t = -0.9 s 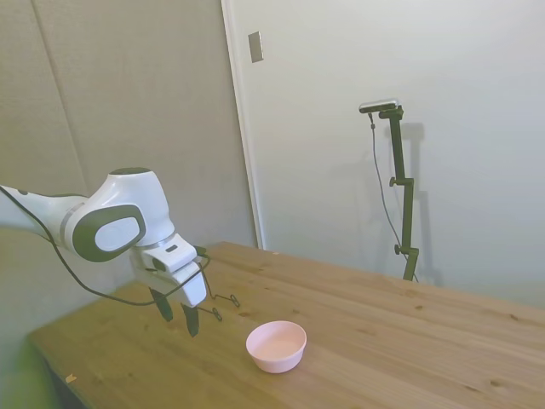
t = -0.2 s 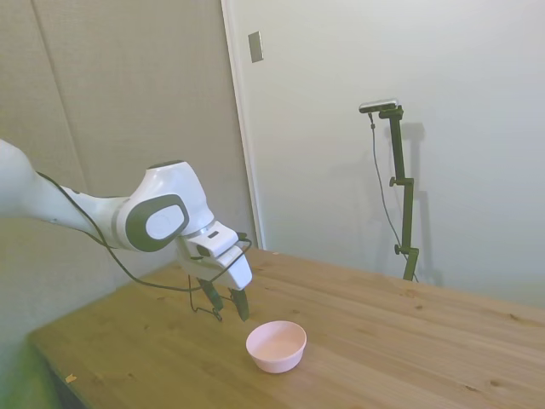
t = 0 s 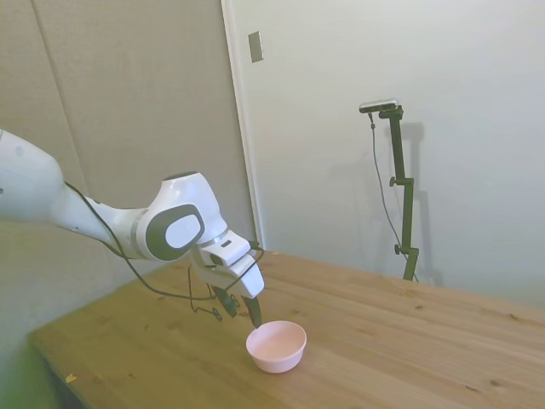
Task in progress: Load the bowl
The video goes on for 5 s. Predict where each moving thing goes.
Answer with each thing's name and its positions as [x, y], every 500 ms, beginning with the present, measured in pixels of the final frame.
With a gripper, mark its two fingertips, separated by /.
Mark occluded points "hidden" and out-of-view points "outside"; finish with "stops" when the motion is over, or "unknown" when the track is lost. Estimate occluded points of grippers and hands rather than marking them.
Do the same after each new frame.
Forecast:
pink bowl: [276, 347] [276, 347] [276, 347] [276, 346] [272, 340] [256, 315] [239, 291] [226, 270] [218, 273] [211, 279] [209, 280]
gripper: [260, 322]/[238, 313] [274, 337]/[253, 326] [277, 342]/[256, 331] [274, 342]/[262, 335] [268, 335]/[264, 333] [256, 295]/[256, 294] [236, 270]/[236, 270] [212, 261]/[212, 261] [203, 263]/[203, 263] [195, 266]/[195, 266] [195, 267]/[195, 267]

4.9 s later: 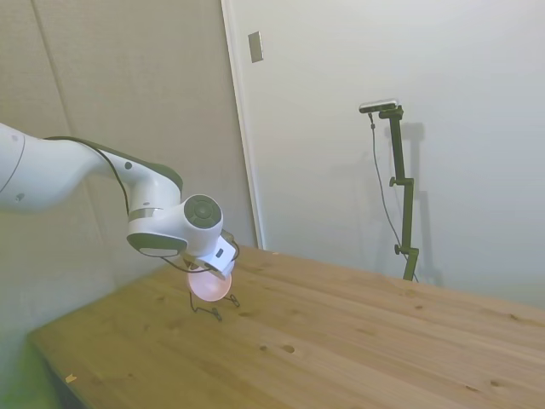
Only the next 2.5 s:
pink bowl: [209, 279] [209, 284] [211, 289] stops
gripper: [195, 266]/[195, 266] [195, 270]/[195, 270] [198, 275]/[198, 275] [202, 276]/[202, 276] [207, 272]/[195, 264] [216, 272]/[194, 256]

